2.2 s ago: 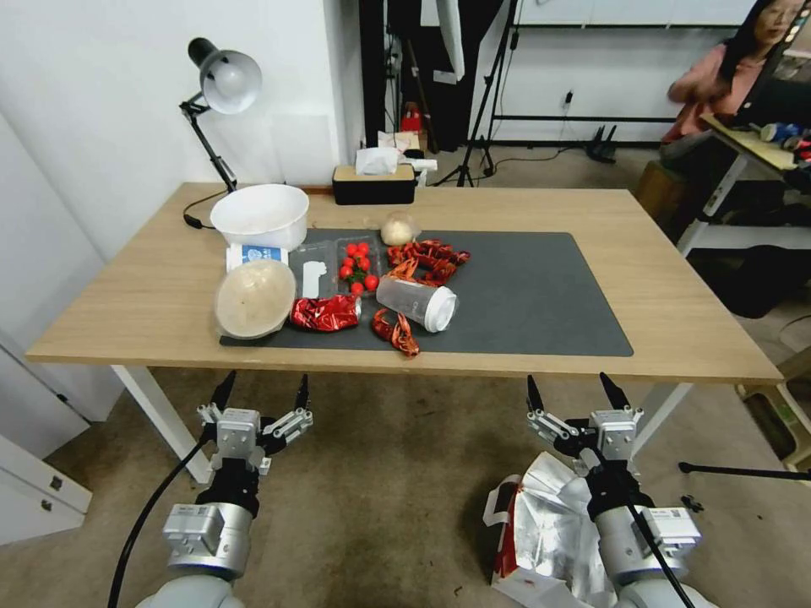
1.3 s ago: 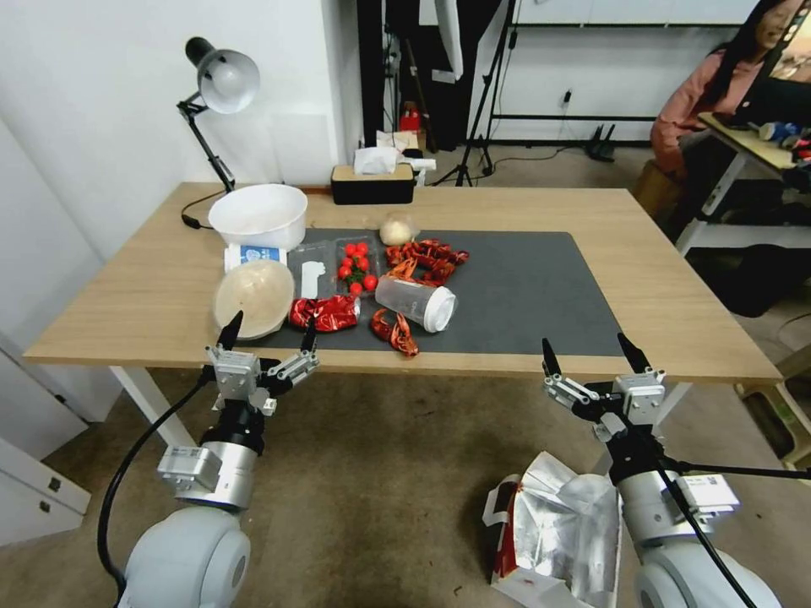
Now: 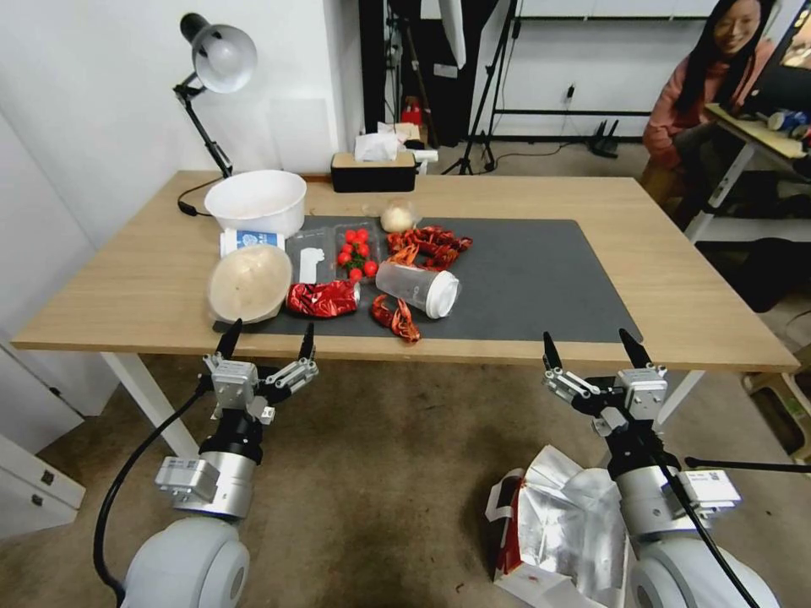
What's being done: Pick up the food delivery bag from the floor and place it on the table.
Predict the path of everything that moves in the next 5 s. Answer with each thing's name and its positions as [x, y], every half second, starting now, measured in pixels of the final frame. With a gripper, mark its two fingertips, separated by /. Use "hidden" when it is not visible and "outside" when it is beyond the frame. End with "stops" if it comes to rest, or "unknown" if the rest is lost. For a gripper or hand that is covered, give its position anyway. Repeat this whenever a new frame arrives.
red and white food delivery bag: [563, 538] [565, 536] [567, 533] [569, 531] [572, 529] [575, 527] [578, 524] [583, 519] [587, 516] [590, 512] [596, 508]

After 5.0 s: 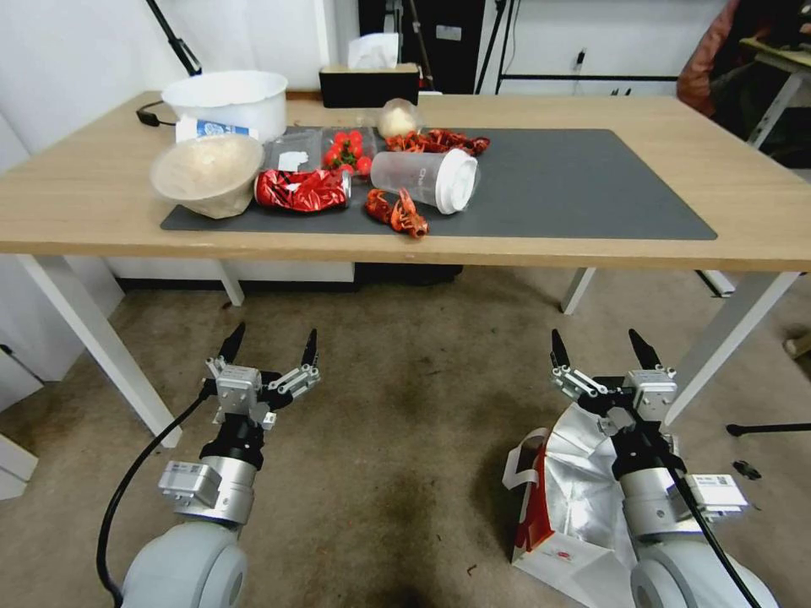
red and white food delivery bag: [596, 508] [599, 504] [605, 501] [610, 497] [615, 494] [618, 491] stops
robot's right gripper: [631, 331]/[557, 331] [631, 331]/[557, 331] [631, 332]/[557, 331] [634, 331]/[559, 329] [632, 328]/[557, 328] [630, 329]/[556, 328] [630, 330]/[556, 329] [654, 334]/[580, 333] [732, 367]/[653, 360] [766, 405]/[687, 392] [764, 422]/[690, 407]

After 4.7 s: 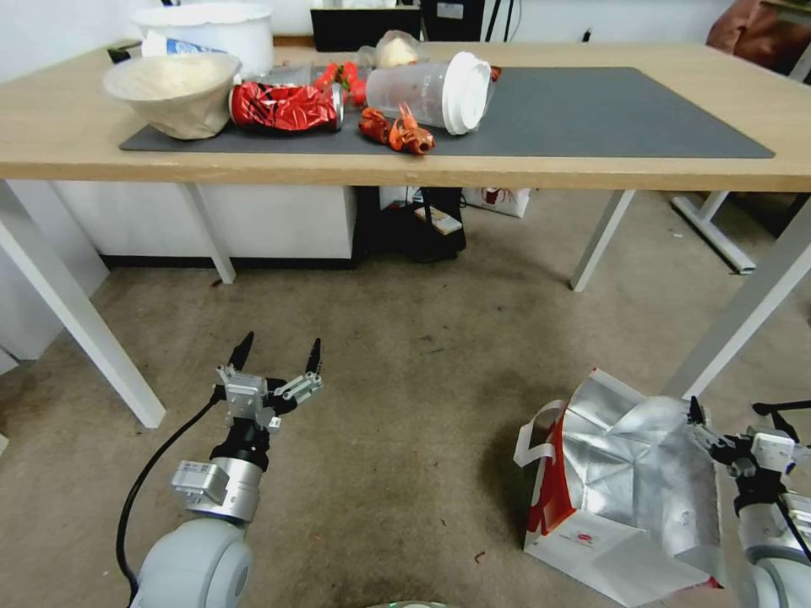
red and white food delivery bag: [621, 488] [621, 488] [621, 488] [620, 487] [618, 485] [611, 479] [593, 469] [585, 458] [574, 451] [566, 445] [560, 447]
robot's left gripper: [256, 334]/[320, 340] [257, 336]/[321, 343] [254, 336]/[319, 342] [253, 335]/[318, 341] [249, 334]/[315, 340] [247, 337]/[312, 342] [243, 338]/[309, 342] [243, 339]/[308, 342] [236, 335]/[302, 337] stops
robot's right gripper: [774, 413]/[696, 398] [754, 421]/[682, 407] [725, 429]/[666, 417] [700, 425]/[677, 420] [688, 423]/[688, 423] [679, 410]/[679, 410] [644, 362]/[643, 362] [625, 323]/[624, 323] [588, 302]/[588, 302] [571, 294]/[571, 294] [566, 294]/[566, 294]

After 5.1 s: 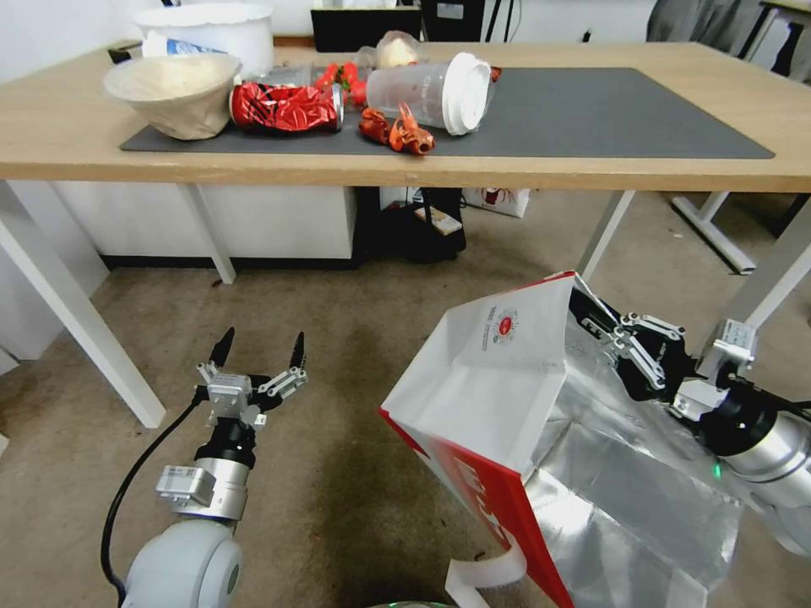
red and white food delivery bag: [559, 448] [558, 459] [560, 466] [559, 468] [561, 471] [561, 473] [561, 473] [560, 475] [559, 477] stops
robot's right gripper: [567, 295]/[567, 295] [568, 307]/[568, 308] [570, 318]/[570, 318] [571, 321]/[571, 322] [572, 322]/[572, 323] [571, 324]/[571, 325] [571, 325]/[571, 325] [572, 327]/[572, 327] [572, 331]/[572, 332] stops

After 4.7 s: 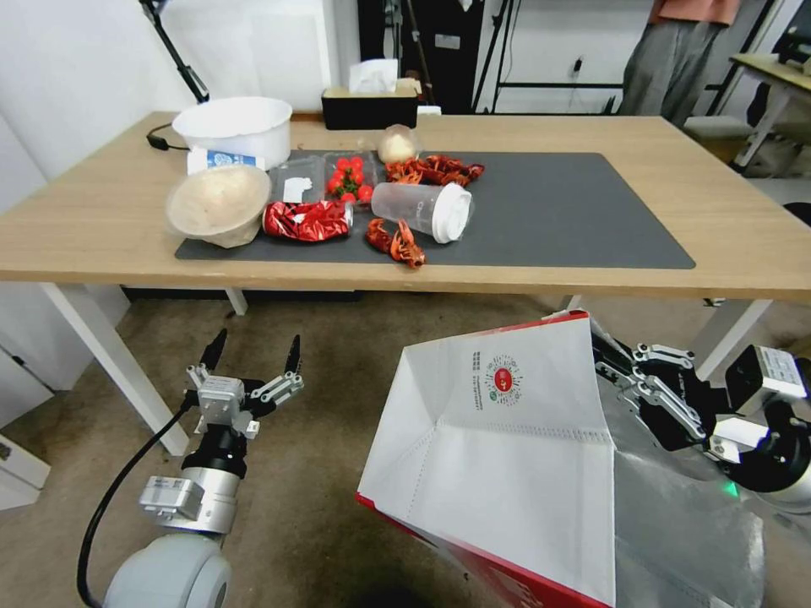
red and white food delivery bag: [558, 480] [557, 482] [557, 485] [556, 487] [554, 488] [554, 488] [553, 487] [552, 487] [551, 488] [551, 446] [550, 404]
robot's right gripper: [570, 334]/[570, 335] [572, 335]/[572, 335] [571, 336]/[571, 337] [569, 342]/[569, 343] [565, 345]/[565, 346] [565, 345]/[565, 346] [566, 344]/[566, 344] [565, 345]/[565, 345] [564, 347]/[564, 347] [567, 338]/[567, 338] [585, 287]/[584, 288]

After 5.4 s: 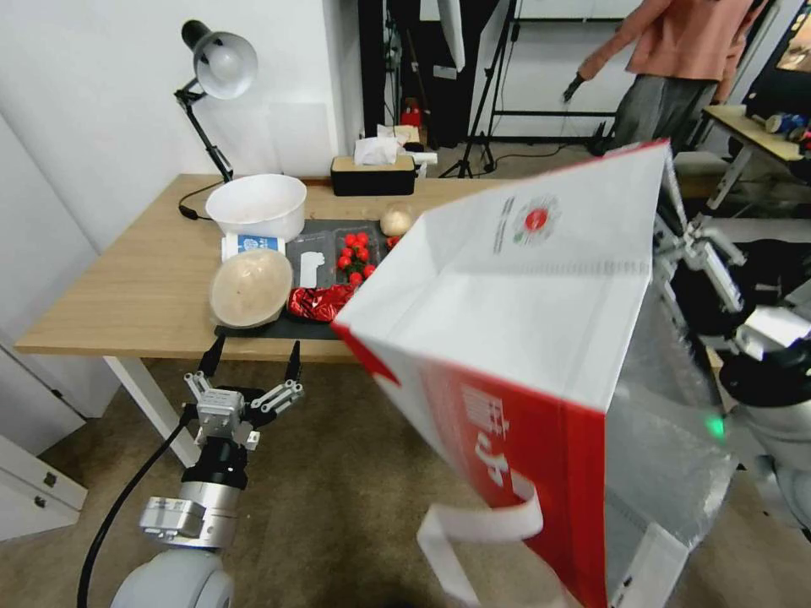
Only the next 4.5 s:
red and white food delivery bag: [550, 371] [575, 322] [599, 273] [617, 247] [628, 242] [627, 236] [602, 221] [588, 217] stops
robot's left gripper: [227, 335]/[299, 342] [232, 339]/[304, 346] [238, 343]/[310, 351] [239, 343]/[310, 351] [240, 342]/[311, 351] [243, 343]/[313, 352] [242, 343]/[313, 352] [239, 342]/[310, 350] stops
robot's right gripper: [627, 185]/[627, 186] [690, 104]/[689, 104] [736, 76]/[736, 76] [755, 99]/[755, 98] [756, 118]/[756, 118] [744, 125]/[743, 124] [753, 125]/[726, 109] [753, 140]/[706, 116] [744, 152]/[679, 148] [726, 222]/[645, 226]

